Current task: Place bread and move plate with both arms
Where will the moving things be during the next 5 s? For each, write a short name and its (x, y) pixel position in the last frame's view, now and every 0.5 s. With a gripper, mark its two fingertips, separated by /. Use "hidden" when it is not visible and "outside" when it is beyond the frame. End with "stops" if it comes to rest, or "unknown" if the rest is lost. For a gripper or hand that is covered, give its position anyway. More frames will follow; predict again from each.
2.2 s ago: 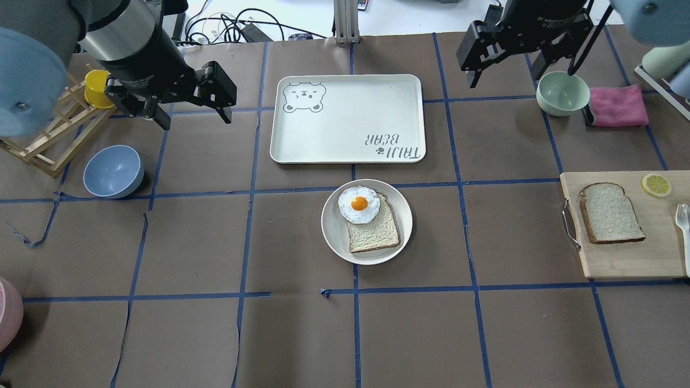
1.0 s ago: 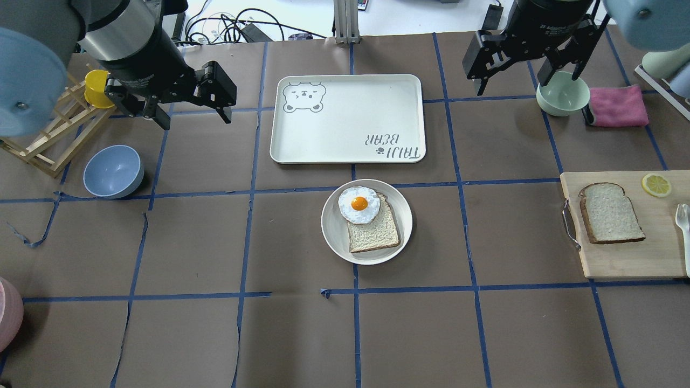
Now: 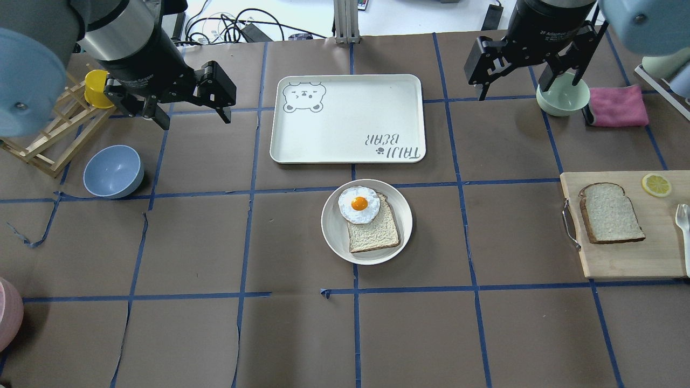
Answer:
dark-crusted bread slice: (611, 212) (611, 212) (611, 212) (611, 212) (611, 212) (611, 212) (611, 212) (611, 212) (616, 214) (623, 215) (626, 215)
robot's right gripper: (481, 95)/(540, 88) (479, 97)/(538, 89) (489, 98)/(547, 91) (561, 143)/(617, 141) (578, 197)/(627, 196) (571, 209)/(617, 206) (576, 213)/(616, 210) (576, 215)/(614, 214) (586, 218)/(616, 217) (595, 221)/(612, 220) (605, 218)/(611, 217)

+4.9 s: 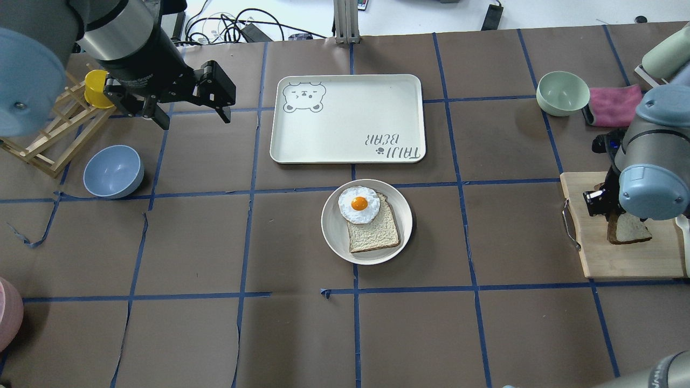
dark-crusted bread slice: (626, 216) (619, 209) (572, 186) (459, 187) (391, 204) (385, 210) (386, 213) (386, 217) (383, 217) (377, 216) (371, 215)
robot's right gripper: (604, 219)/(609, 219) (610, 208)/(616, 208) (570, 176)/(575, 175) (448, 175)/(452, 176) (382, 201)/(386, 202) (382, 204)/(386, 205) (385, 211)/(389, 211) (383, 214)/(387, 215) (381, 214)/(386, 215) (368, 208)/(393, 213) (359, 206)/(391, 213)

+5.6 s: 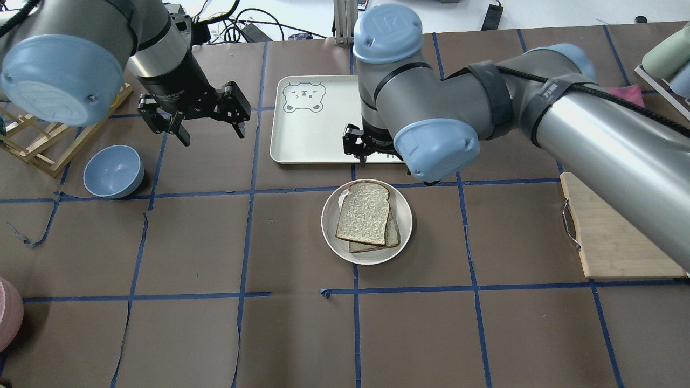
dark-crusted bread slice: (363, 213) (363, 213) (363, 213) (363, 211) (362, 203) (360, 194) (353, 148) (347, 121) (344, 106) stops
round white plate: (367, 221) (367, 221) (367, 221) (366, 219) (364, 211) (362, 203) (354, 156) (348, 129) (344, 115) stops
pale bread slice: (372, 224) (372, 224) (372, 224) (371, 222) (370, 214) (368, 205) (361, 160) (356, 133) (351, 118) stops
robot's left gripper: (189, 141)/(239, 134) (243, 175)/(285, 161) (285, 215)/(322, 201) (304, 230)/(329, 222) (317, 229)/(320, 228) (318, 213)/(320, 212) (309, 171)/(311, 170) (306, 135)/(307, 135) (304, 127)/(305, 126) (304, 128)/(305, 127) (286, 127)/(310, 113)
robot's right gripper: (364, 165)/(406, 173) (406, 109)/(457, 107) (465, 89)/(517, 76) (466, 94)/(521, 81) (468, 93)/(525, 81) (480, 92)/(539, 80) (476, 93)/(535, 83) stops

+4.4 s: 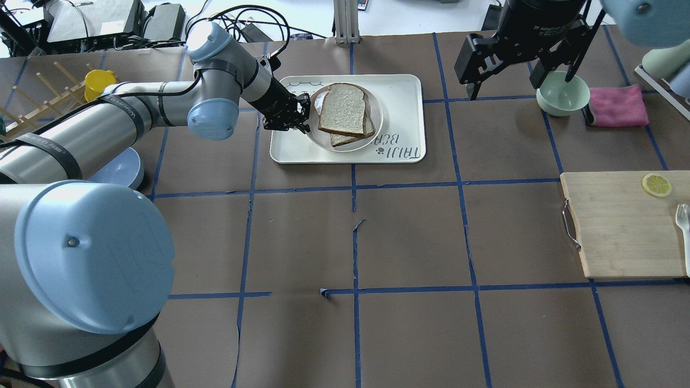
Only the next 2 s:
robot's left gripper: (304, 129)/(305, 128) (293, 128)/(310, 118) (267, 126)/(303, 107) (226, 141)/(272, 125) (179, 151)/(234, 146)

